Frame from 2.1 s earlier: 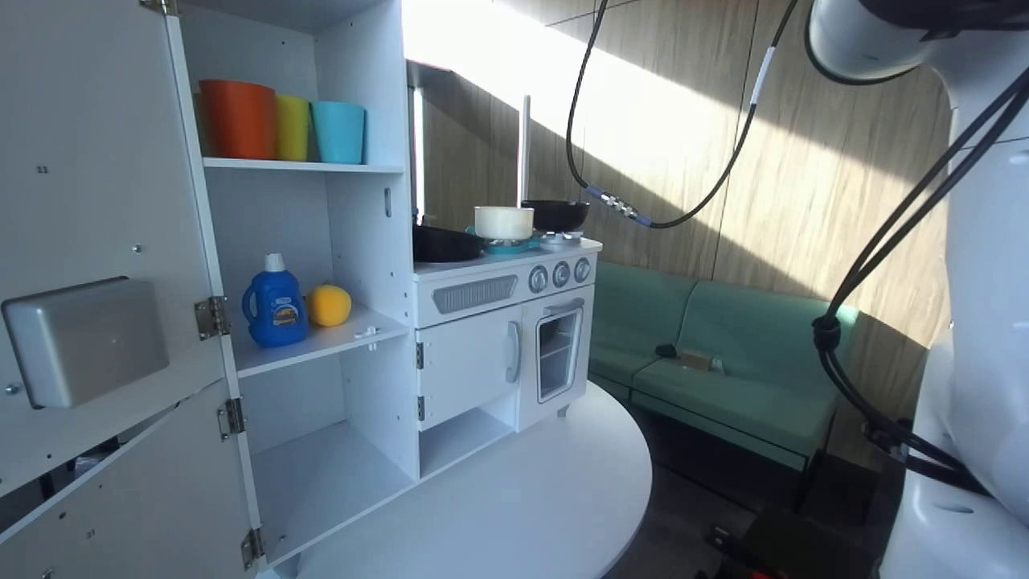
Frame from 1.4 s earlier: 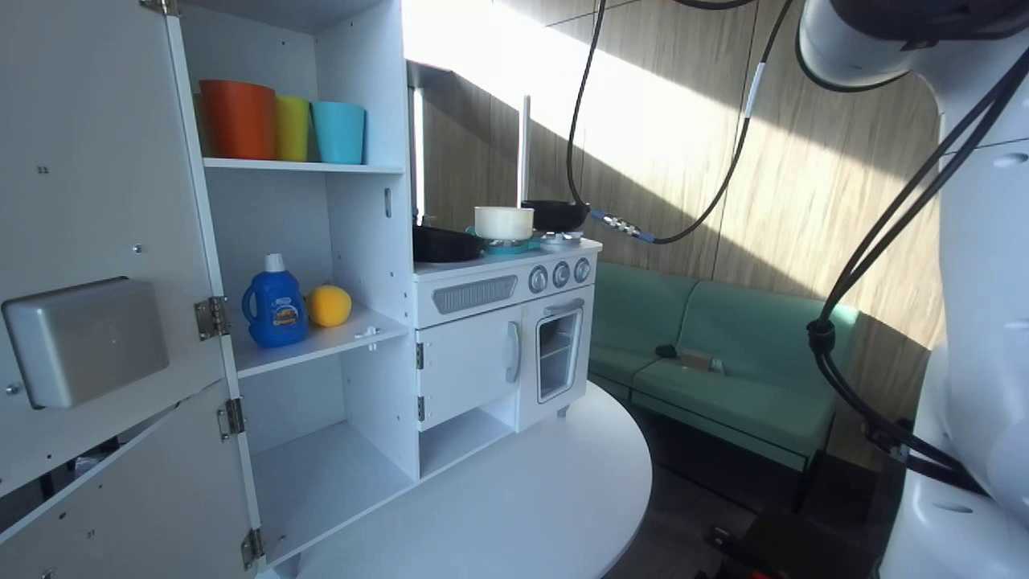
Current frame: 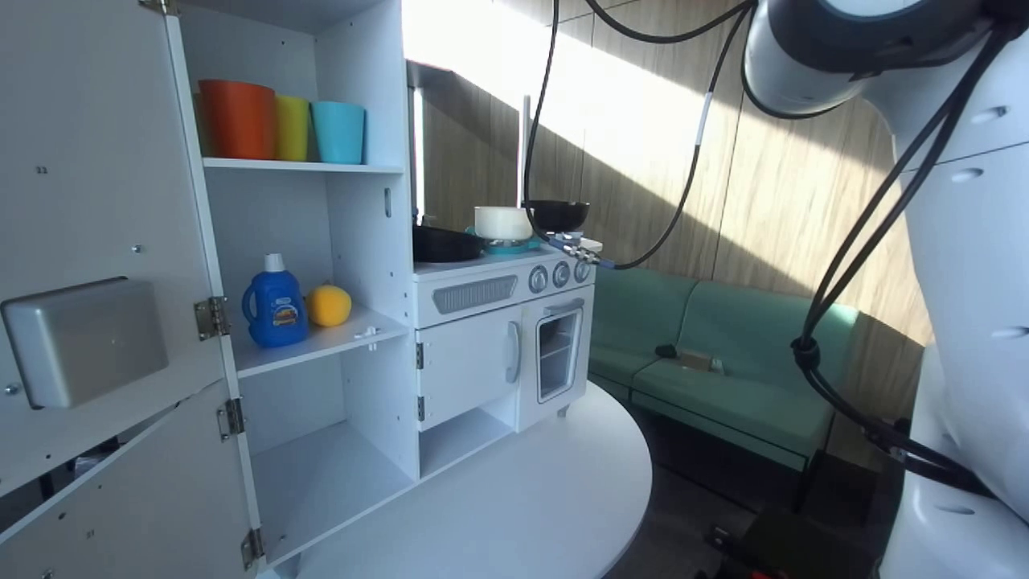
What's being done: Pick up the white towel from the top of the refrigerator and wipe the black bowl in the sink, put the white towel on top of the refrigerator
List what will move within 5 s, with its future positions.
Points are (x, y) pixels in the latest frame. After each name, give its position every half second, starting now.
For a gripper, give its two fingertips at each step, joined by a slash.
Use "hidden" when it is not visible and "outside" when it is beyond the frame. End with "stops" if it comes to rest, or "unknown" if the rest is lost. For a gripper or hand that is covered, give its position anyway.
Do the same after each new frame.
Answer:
white towel: hidden hidden hidden (458, 33) (462, 85) (467, 138) (461, 170) (453, 197) (453, 218) (456, 236) (451, 244)
gripper: outside outside outside outside (512, 40)/(505, 40) (487, 100)/(480, 98) (453, 144)/(447, 142) (461, 181)/(455, 179) (453, 223)/(447, 222) (450, 258)/(444, 257) (438, 259)/(433, 258)

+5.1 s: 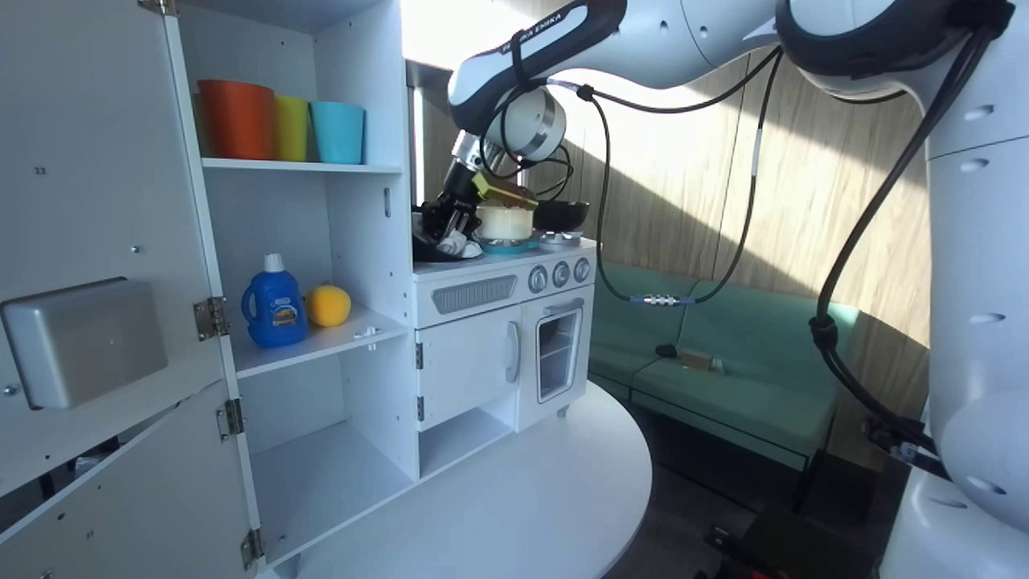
white towel: (450, 244) (450, 243) (448, 241) (446, 240) (441, 244) (441, 235) (440, 226) (438, 205) (437, 155) (433, 107) (423, 70)
gripper: (439, 258)/(433, 257) (452, 262)/(447, 262) (435, 258)/(429, 257) (444, 248)/(438, 249) (432, 259)/(427, 260) (425, 239)/(419, 239) (438, 231)/(433, 231) (430, 191)/(424, 191) (448, 112)/(442, 113) (432, 58)/(424, 58) (418, 3)/(410, 2)

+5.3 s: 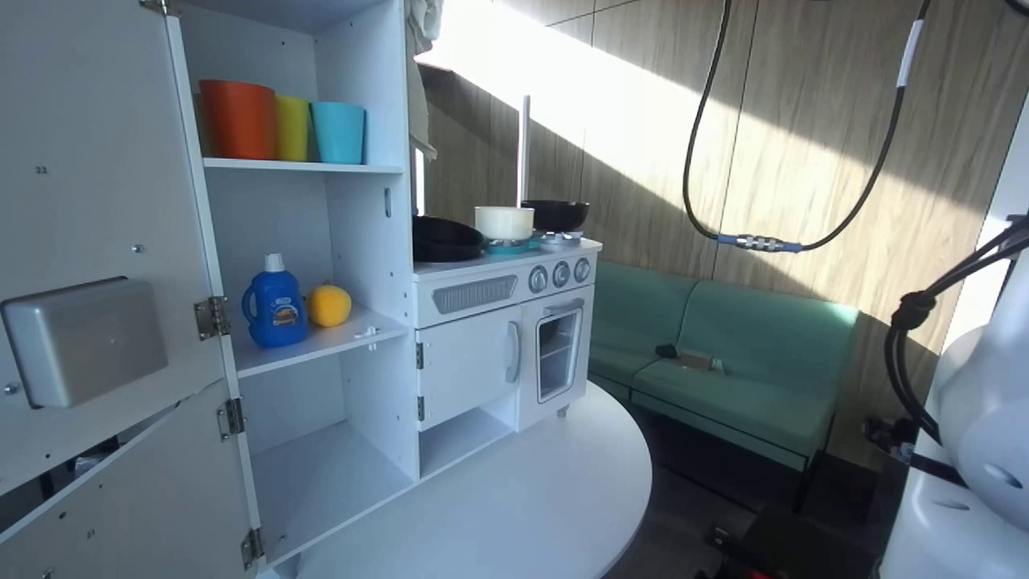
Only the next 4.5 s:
gripper: outside outside outside outside outside outside outside outside outside outside/(432, 8)

